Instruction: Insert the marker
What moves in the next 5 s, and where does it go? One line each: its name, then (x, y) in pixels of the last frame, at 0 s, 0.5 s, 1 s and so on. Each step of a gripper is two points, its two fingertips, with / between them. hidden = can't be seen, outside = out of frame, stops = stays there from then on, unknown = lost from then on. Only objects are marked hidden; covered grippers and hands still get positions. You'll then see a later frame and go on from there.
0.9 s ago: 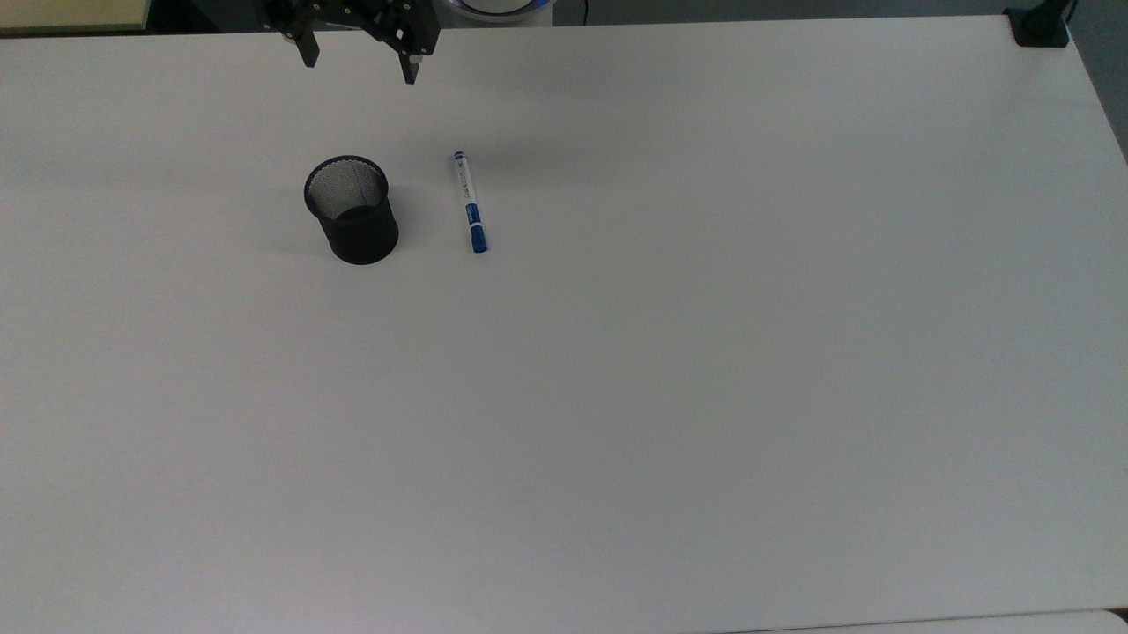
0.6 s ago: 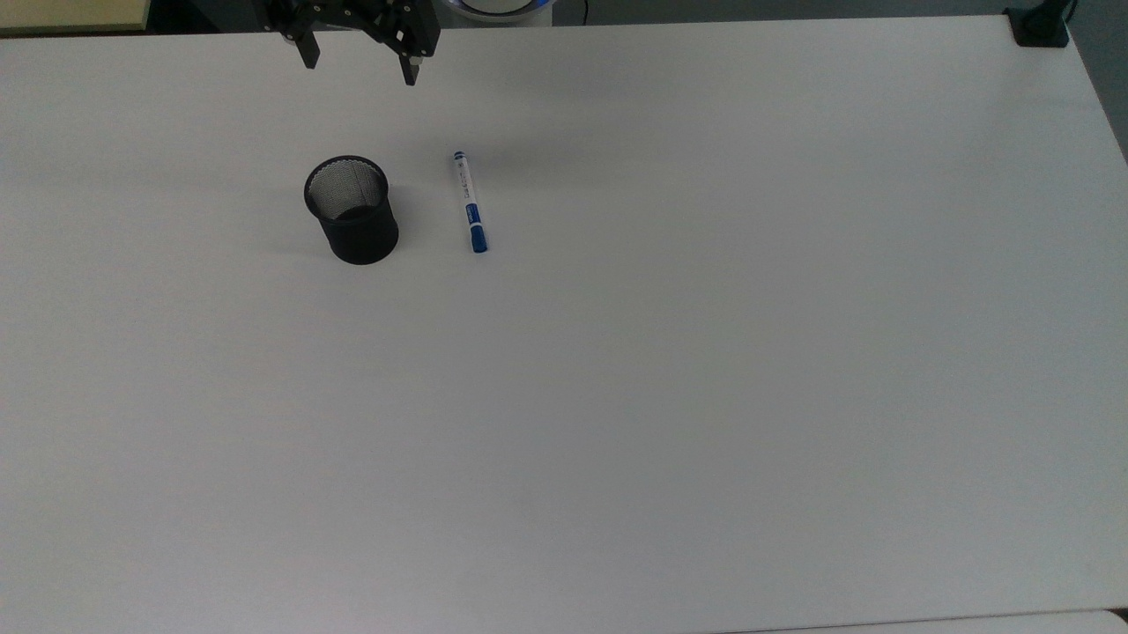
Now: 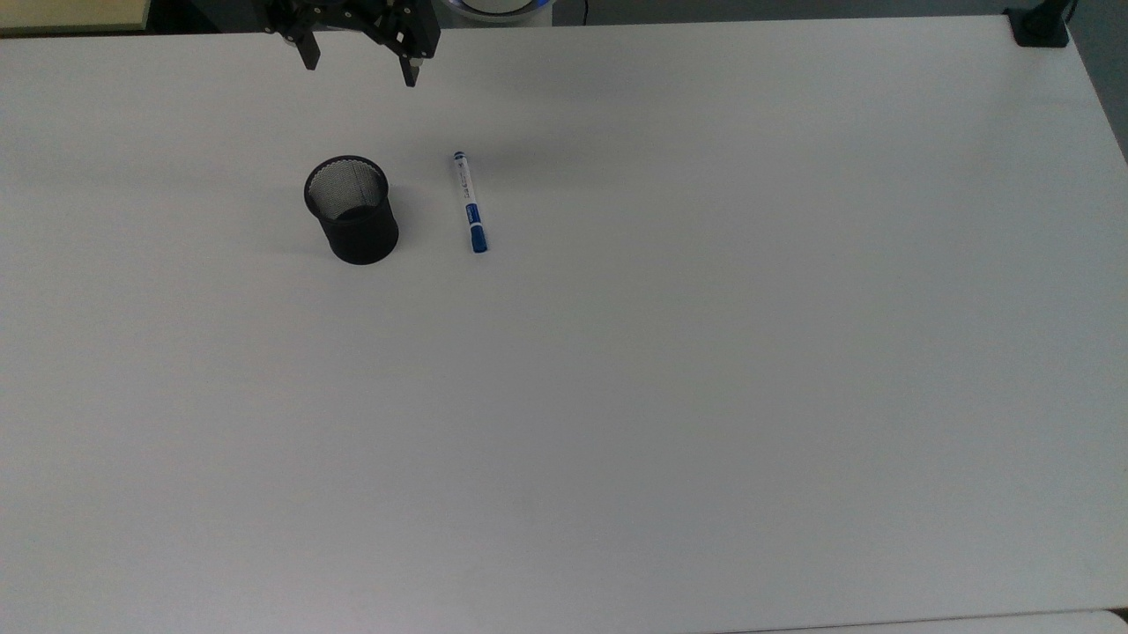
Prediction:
gripper: (319, 63)/(408, 78) (320, 63)/(408, 78) (325, 72)/(413, 86) (372, 131)/(455, 138) (435, 207)/(511, 207) (449, 208)/(518, 205) (452, 216)/(508, 213) (471, 232)/(513, 229) (483, 233)/(500, 232) (484, 233)/(497, 232) (471, 233)/(485, 232)

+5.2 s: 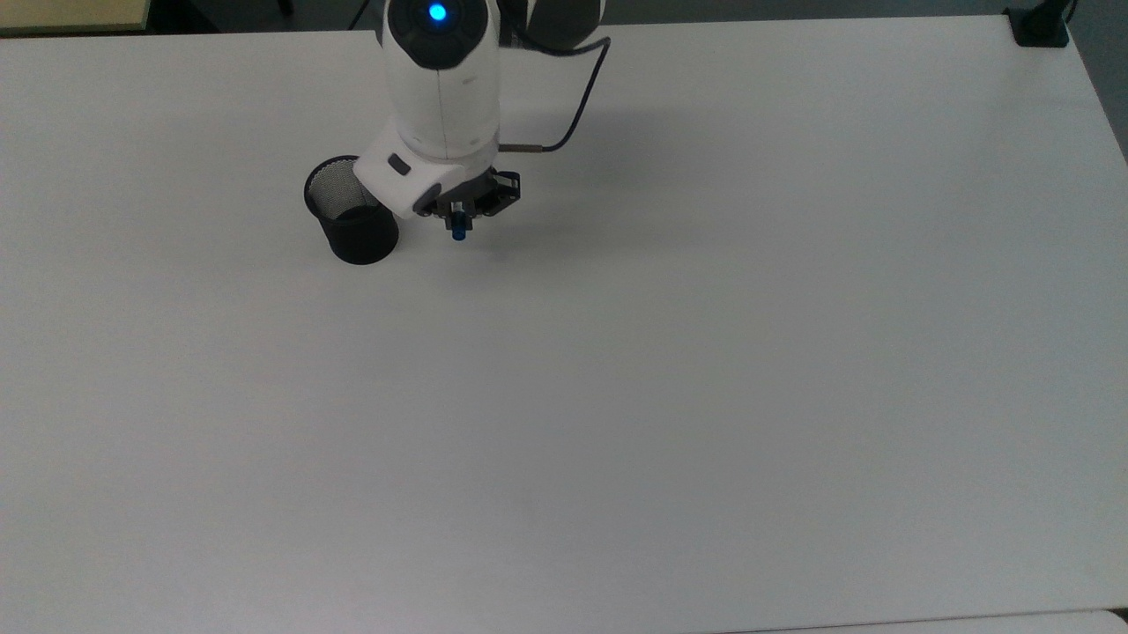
blue and white marker: (453, 188) (388, 144) (346, 136) (313, 182) (311, 198) (324, 211) (328, 211) hidden hidden (359, 220) (359, 220)
gripper: (454, 221)/(468, 222) (390, 167)/(405, 169) (348, 164)/(364, 166) (312, 206)/(328, 209) (299, 215)/(314, 218) (307, 229)/(321, 232) (309, 229)/(324, 232) (290, 221)/(346, 232) (282, 187)/(362, 203) (263, 107)/(350, 123) (259, 67)/(350, 81)

